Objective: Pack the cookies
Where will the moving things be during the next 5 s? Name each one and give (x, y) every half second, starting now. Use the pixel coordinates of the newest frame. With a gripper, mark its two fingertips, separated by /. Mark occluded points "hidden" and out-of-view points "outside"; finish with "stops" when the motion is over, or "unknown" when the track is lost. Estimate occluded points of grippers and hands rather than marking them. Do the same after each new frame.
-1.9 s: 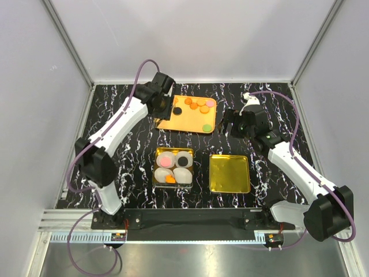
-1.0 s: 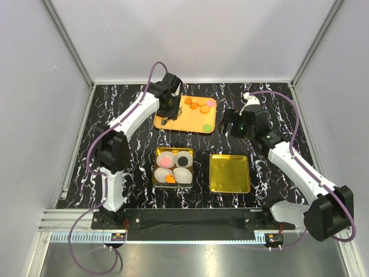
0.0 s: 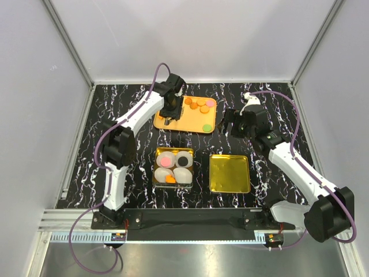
black round cookie: (178, 111) (178, 111) (178, 107) (177, 117) (177, 137) (179, 156) (181, 172) (182, 174) stops
metal tongs: (174, 115) (174, 114) (172, 113) (168, 124) (164, 145) (163, 162) (162, 177) (165, 178) (165, 178) (160, 167) (139, 118)
left gripper: (165, 117)/(177, 119) (166, 116)/(177, 119) (163, 114)/(173, 117) (160, 125)/(167, 129) (158, 143)/(162, 151) (161, 159)/(160, 168) (164, 172)/(159, 182) (166, 173)/(161, 183) (166, 172)/(161, 184) (160, 164)/(157, 173) (129, 125)/(141, 124)

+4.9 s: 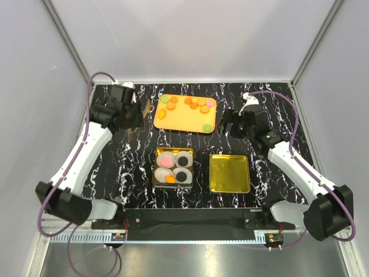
metal tongs: (140, 119) (130, 115) (128, 120) (128, 124) stops
snowman tin lid with gold underside: (229, 174) (229, 174) (229, 174) (229, 174) (229, 174) (229, 174) (229, 174) (230, 174) (229, 170) (223, 149) (210, 129)
left gripper: (130, 125)/(142, 125) (122, 120)/(135, 118) (120, 122)/(134, 120) (118, 127)/(137, 122) (116, 120)/(135, 114) (137, 99)/(148, 116) (149, 108)/(158, 132) (151, 115)/(164, 136) (156, 120)/(170, 140) (159, 119)/(179, 139) (163, 117)/(184, 133)
right gripper: (218, 129)/(224, 134) (217, 129)/(224, 134) (217, 129)/(223, 134) (217, 130)/(223, 135) (218, 132)/(224, 138) (219, 147)/(225, 151) (211, 165)/(217, 166) (208, 170)/(213, 170) (207, 166)/(212, 166) (208, 143)/(213, 144) (203, 122)/(207, 124)

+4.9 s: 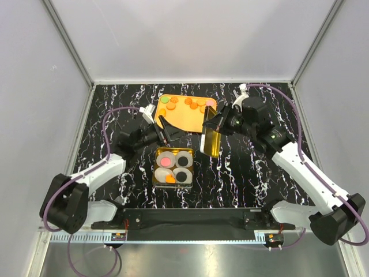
snowman tin lid with gold underside: (211, 132) (204, 116) (203, 113) (202, 111) (203, 110) (205, 110) (205, 111) (200, 110) (192, 104) (185, 102) (179, 106)
left gripper: (160, 116)/(186, 133) (178, 125)/(175, 133) (176, 130)/(178, 137) (179, 132)/(185, 145) (175, 127)/(185, 141) (166, 119)/(176, 134) (167, 115)/(176, 125) (172, 111)/(179, 124) (173, 108)/(176, 122) (174, 105)/(174, 120) (172, 109)/(169, 118)
right gripper: (203, 124)/(208, 126) (202, 108)/(206, 111) (202, 106)/(205, 109) (202, 105)/(205, 107) (203, 104)/(206, 107) (205, 105)/(207, 108) (204, 106)/(207, 109) (201, 104)/(203, 107) (196, 97)/(199, 100) (193, 95)/(196, 98) (197, 98)/(200, 103)

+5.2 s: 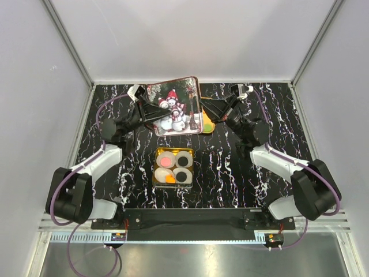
snowman tin lid with gold underside: (175, 107) (174, 110) (174, 123) (176, 133) (177, 137) (179, 138) (181, 139) (188, 142) (197, 141) (199, 147) (198, 148)
left gripper: (171, 112)/(167, 117) (170, 120)/(165, 123) (173, 131)/(168, 134) (174, 140)/(170, 142) (175, 145)/(171, 146) (177, 145)/(172, 146) (178, 145)/(174, 147) (176, 145)/(171, 149) (159, 148)/(153, 154) (145, 160)/(141, 165) (156, 167)/(150, 172)
right gripper: (199, 99)/(202, 104) (201, 106)/(205, 117) (202, 126)/(208, 133) (194, 131)/(201, 137) (189, 133)/(196, 137) (189, 132)/(196, 136) (190, 133)/(197, 138) (194, 134)/(200, 138) (203, 133)/(209, 138) (204, 139)/(210, 143) (202, 141)/(209, 144)

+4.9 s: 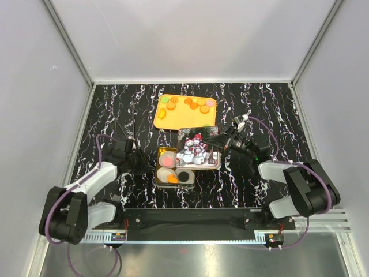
black round cookie: (183, 177) (195, 177) (195, 177) hidden hidden hidden (195, 178) (195, 178) hidden hidden hidden
snowman tin lid with gold underside: (198, 148) (198, 151) (192, 157) (188, 163) (188, 163) (187, 162) (186, 160) (185, 162) (186, 163) (187, 164) (188, 165)
gold cookie tin with paper cups: (176, 168) (187, 168) stops
left gripper: (154, 167)/(149, 171) (167, 168)/(161, 173) (160, 158)/(155, 165) (164, 154)/(157, 162) (167, 154)/(159, 161) (169, 155)/(162, 161) (168, 157)/(162, 162) (171, 159)/(165, 163) (174, 160)/(167, 165) (175, 159)/(168, 165) (177, 159)/(169, 165)
right gripper: (202, 140)/(209, 144) (202, 144)/(209, 147) (196, 150)/(204, 153) (193, 155)/(200, 157) (192, 155)/(199, 158) (191, 154)/(199, 156) (189, 151)/(197, 154) (189, 153)/(196, 156) (189, 155)/(197, 158) (191, 157)/(198, 159) (195, 158)/(202, 161)

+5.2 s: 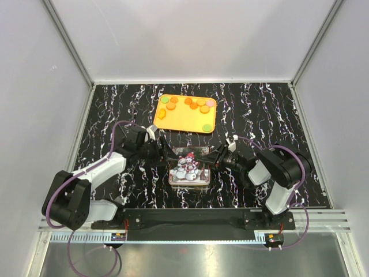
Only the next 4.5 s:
right gripper: (197, 159)/(204, 162) (204, 158)/(209, 163) (209, 158)/(212, 164) (211, 159)/(214, 165) (212, 160)/(216, 167) (214, 156)/(218, 164) (219, 153)/(225, 162) (221, 157)/(226, 165) (215, 160)/(222, 167) (210, 163)/(218, 168)

